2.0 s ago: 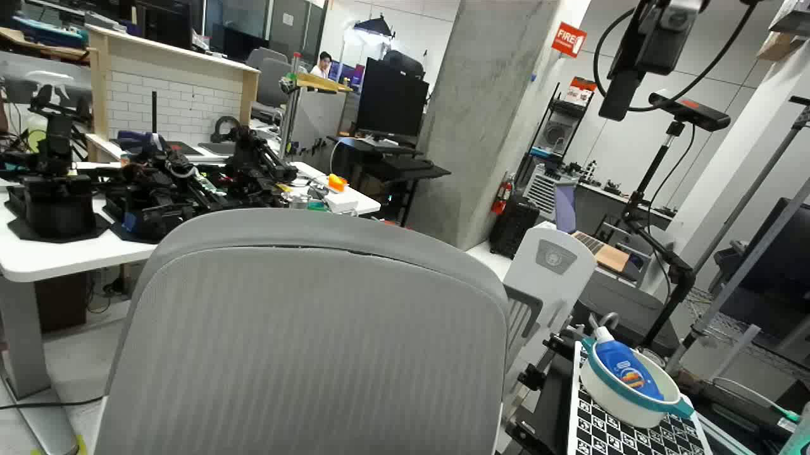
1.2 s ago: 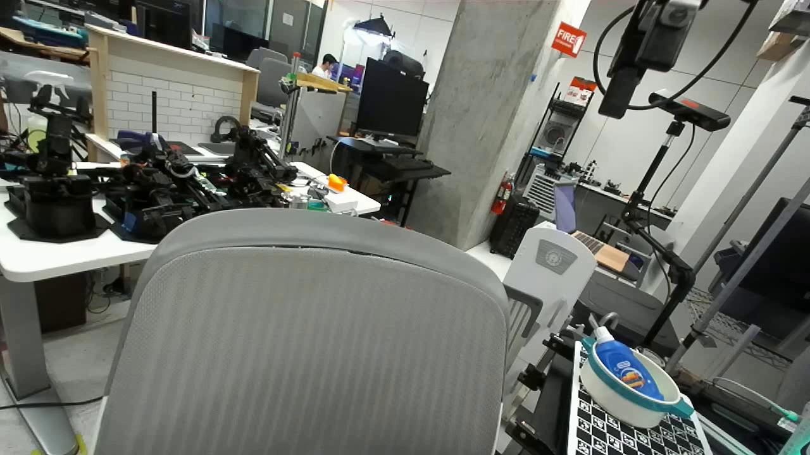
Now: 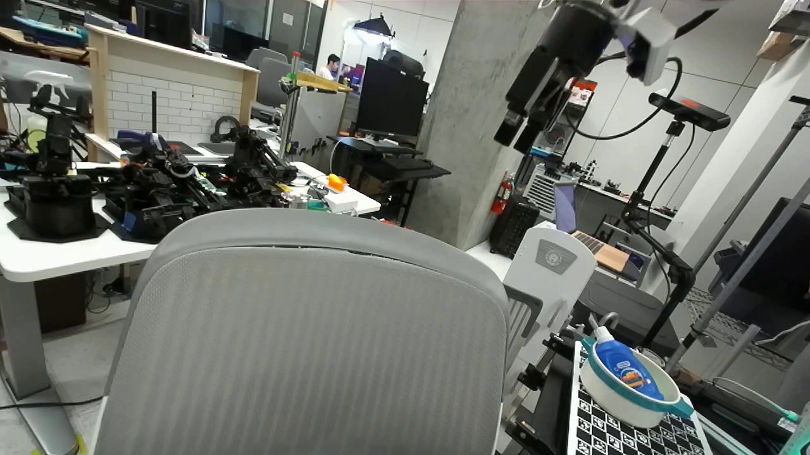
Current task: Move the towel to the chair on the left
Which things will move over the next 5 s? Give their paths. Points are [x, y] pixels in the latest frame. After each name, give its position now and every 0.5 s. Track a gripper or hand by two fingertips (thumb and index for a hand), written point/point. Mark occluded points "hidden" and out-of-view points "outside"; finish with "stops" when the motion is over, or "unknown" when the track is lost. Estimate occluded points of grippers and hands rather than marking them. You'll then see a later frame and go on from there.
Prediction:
red towel: hidden hidden hidden hidden hidden [383, 262] [385, 265] [389, 244] [400, 192] [394, 171] [388, 191]
human hand: outside [808, 279]/[798, 287] [805, 281]/[794, 288] [803, 290]/[780, 296] [805, 292]/[782, 299] [808, 281]/[801, 289] outside outside outside outside outside
gripper: [519, 150]/[502, 144] [467, 187]/[442, 185] [448, 209]/[419, 212] [440, 225]/[411, 229] [423, 248]/[402, 252] [415, 245]/[409, 246] [416, 249]/[411, 251] [406, 201]/[401, 203] [417, 137]/[411, 136] [411, 108]/[405, 107] [398, 133]/[392, 132]

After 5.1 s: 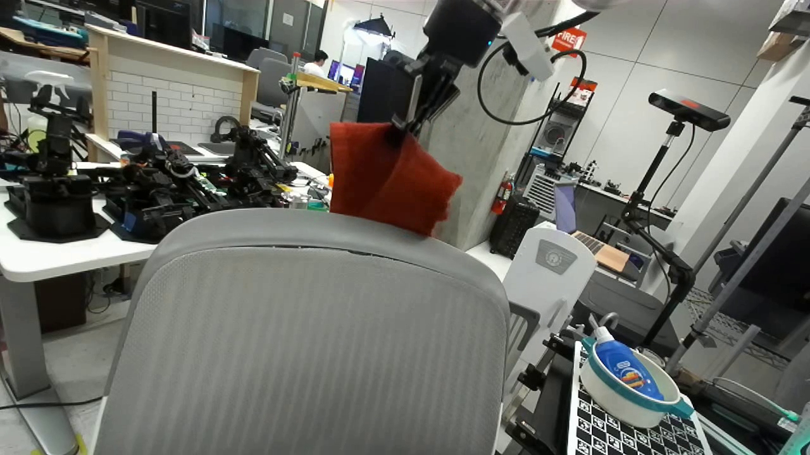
red towel: [387, 193] [381, 214] [376, 235] [371, 252] [371, 252] [371, 252] [371, 252] [371, 252] [371, 252] [366, 254] [363, 243]
gripper: [398, 141]/[392, 141] [402, 197]/[398, 201] [408, 194]/[394, 208] [419, 178]/[393, 203] [440, 143]/[414, 155] [485, 92]/[465, 87] [460, 136]/[438, 139] [412, 164]/[386, 172] [371, 185]/[340, 196] [355, 208]/[335, 217] [349, 188]/[346, 189]

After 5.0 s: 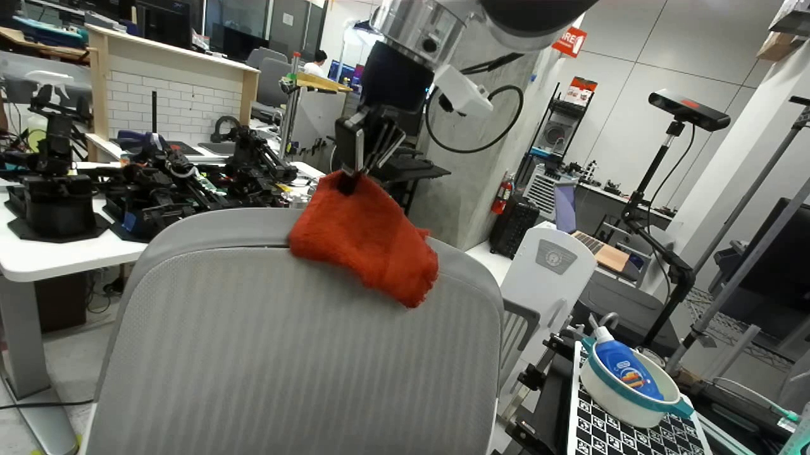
red towel: [363, 243] [377, 189] [393, 127] [405, 140] [416, 154] [415, 172] [416, 198] [440, 207] [470, 209] [476, 235] [476, 250]
gripper: [349, 188]/[346, 189] [367, 119]/[365, 118] [429, 1]/outside [438, 32]/[435, 30] [426, 79]/[423, 78] [419, 101]/[416, 100] [415, 139]/[412, 139] [447, 153]/[444, 153] [493, 157]/[491, 157] [491, 204]/[488, 204] [482, 214]/[476, 214]

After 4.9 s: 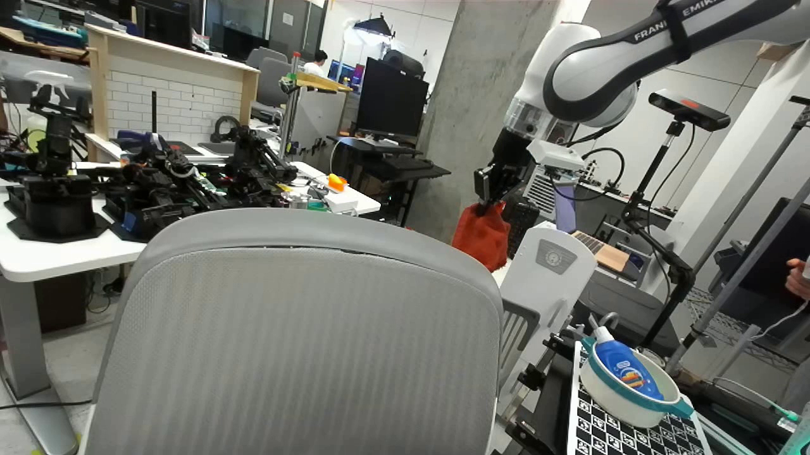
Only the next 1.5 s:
gripper: [482, 215]/[480, 215] [483, 209]/[467, 209] [477, 189]/[450, 190] [475, 171]/[445, 173]

